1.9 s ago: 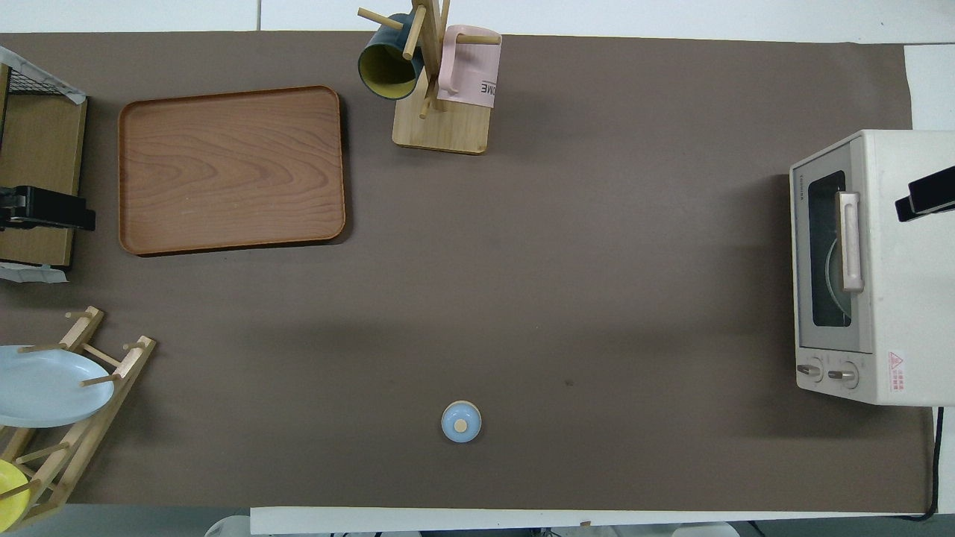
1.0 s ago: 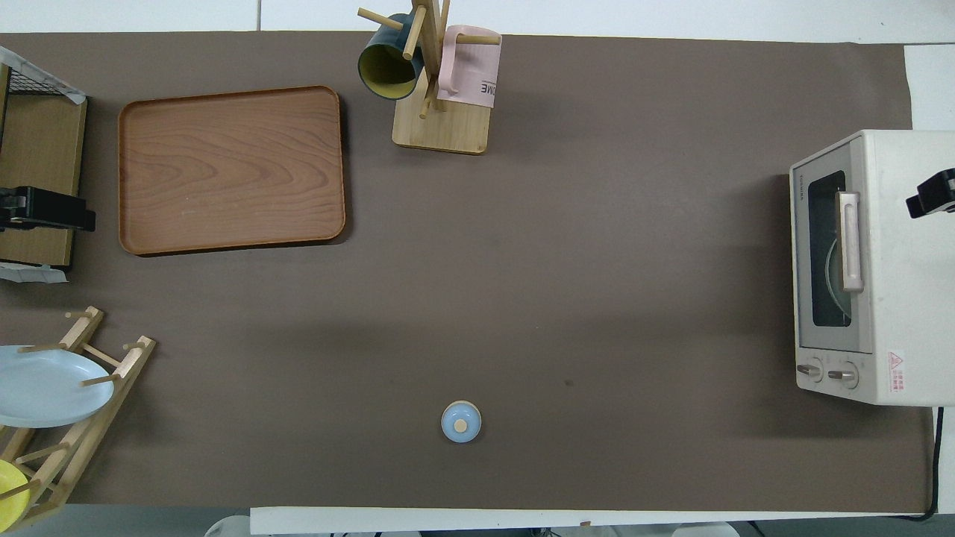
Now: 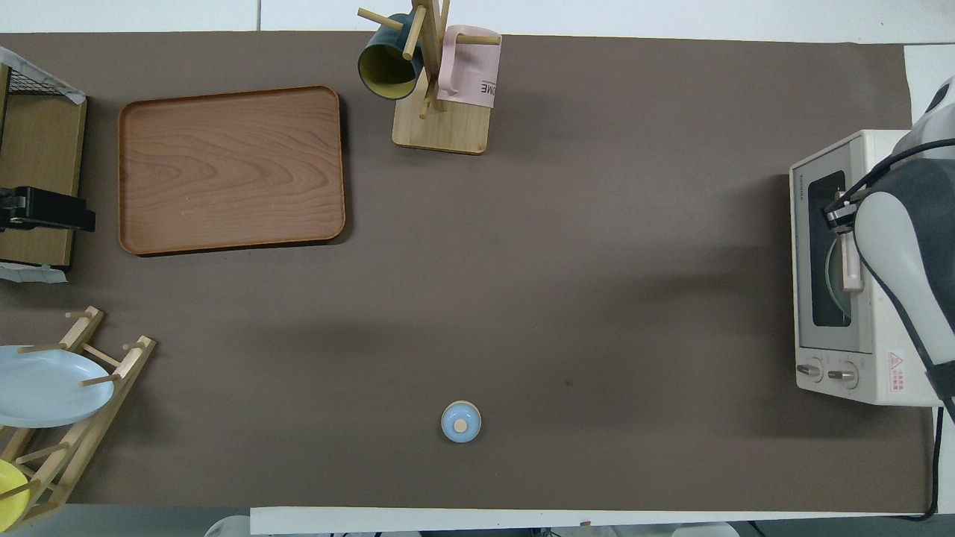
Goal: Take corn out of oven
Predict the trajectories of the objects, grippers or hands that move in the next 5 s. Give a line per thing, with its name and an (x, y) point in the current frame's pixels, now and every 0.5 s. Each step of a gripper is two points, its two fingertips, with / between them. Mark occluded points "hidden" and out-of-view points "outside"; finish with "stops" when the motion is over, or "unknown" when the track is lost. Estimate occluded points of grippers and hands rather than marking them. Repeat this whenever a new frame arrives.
toaster oven door with glass window: (830, 246) (830, 246) (819, 245) (766, 251) (755, 254) (748, 257) stops
pale green plate: (877, 273) (877, 273) hidden (848, 276) (832, 277) (821, 277) (821, 277) (821, 277) hidden hidden (514, 265)
yellow corn cob: hidden hidden hidden (852, 279) (836, 279) (825, 279) hidden hidden hidden hidden (516, 261)
robot's left gripper: (84, 220)/outside (84, 220)/outside (84, 220)/outside (84, 220)/outside (84, 220)/outside (84, 220)/outside (84, 220)/outside (84, 222)/outside (73, 231)/outside (29, 254)/outside (15, 255)/outside
robot's right gripper: (844, 226)/(844, 227) (850, 234)/(849, 234) (829, 234)/(828, 234) (724, 235)/(723, 235) (685, 229)/(684, 229) (702, 215)/(675, 218) (778, 243)/(736, 243) (779, 258)/(745, 259) (763, 262)/(760, 262) (637, 251)/(635, 252) (449, 266)/(447, 266)

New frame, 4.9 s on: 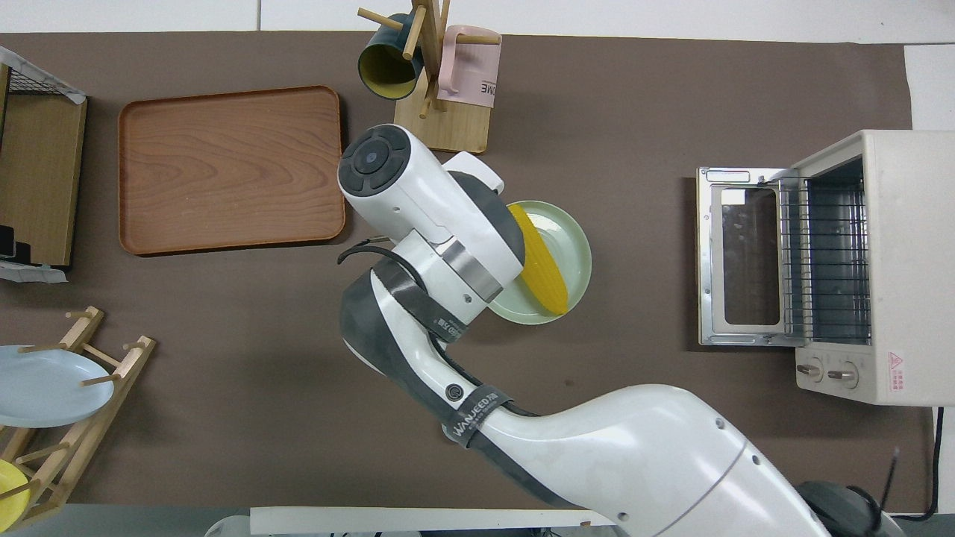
toaster oven door with glass window: (748, 257) (748, 257) (748, 257) (748, 257) (748, 257) (748, 257) (764, 252) (830, 246) stops
pale green plate: (534, 263) (472, 269) stops
yellow corn cob: (536, 258) (475, 266) (467, 268) (467, 268) (467, 268) (467, 268) (455, 263) (278, 200) (240, 177) stops
robot's left gripper: (17, 254)/outside (18, 255)/outside (85, 253)/(7, 270) (359, 264)/(300, 291) (465, 252)/(415, 280) (482, 243)/(443, 269) (456, 245)/(429, 261) (290, 182)/(256, 189) (249, 158)/(217, 161) (236, 151)/(175, 156) (93, 198)/(11, 206)
robot's right gripper: (476, 267)/(474, 267) (421, 271)/(415, 271) (488, 230)/(436, 223) (621, 228)/(595, 230) (666, 255)/(664, 255) (696, 256)/(693, 256) (720, 249)/(717, 250) (829, 240)/(824, 242) (885, 230)/(842, 240) outside/(915, 212) outside/(901, 219)

